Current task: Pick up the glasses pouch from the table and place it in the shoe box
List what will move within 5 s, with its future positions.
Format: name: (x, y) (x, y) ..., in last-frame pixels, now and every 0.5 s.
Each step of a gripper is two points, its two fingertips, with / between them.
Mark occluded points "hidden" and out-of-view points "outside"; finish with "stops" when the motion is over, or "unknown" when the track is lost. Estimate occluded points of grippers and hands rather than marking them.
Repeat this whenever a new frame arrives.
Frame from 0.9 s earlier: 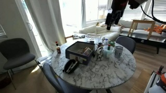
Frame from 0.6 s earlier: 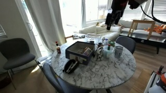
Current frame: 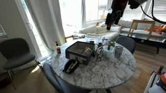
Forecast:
gripper: (115, 25)/(108, 30) (112, 26)/(104, 30) (97, 39)/(85, 42) (90, 54)/(78, 54) (89, 55)/(77, 55) (87, 60)/(77, 60) (83, 65)/(73, 64) (81, 66)/(73, 64) (79, 66)/(74, 65) (77, 66)/(76, 66) (74, 65)/(74, 65)

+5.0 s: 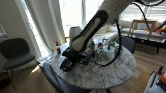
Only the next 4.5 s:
black glasses pouch: (68, 64) (68, 55) (72, 46) (78, 41) (77, 45) (76, 49) (75, 52) stops
gripper: (74, 65)/(74, 65) (73, 58)/(73, 58) (78, 47)/(78, 47) (85, 42)/(84, 42) (84, 47)/(84, 47) (81, 52)/(81, 52) (79, 55)/(78, 54) (78, 52)/(74, 50) (84, 43)/(76, 43) (90, 38)/(80, 39)

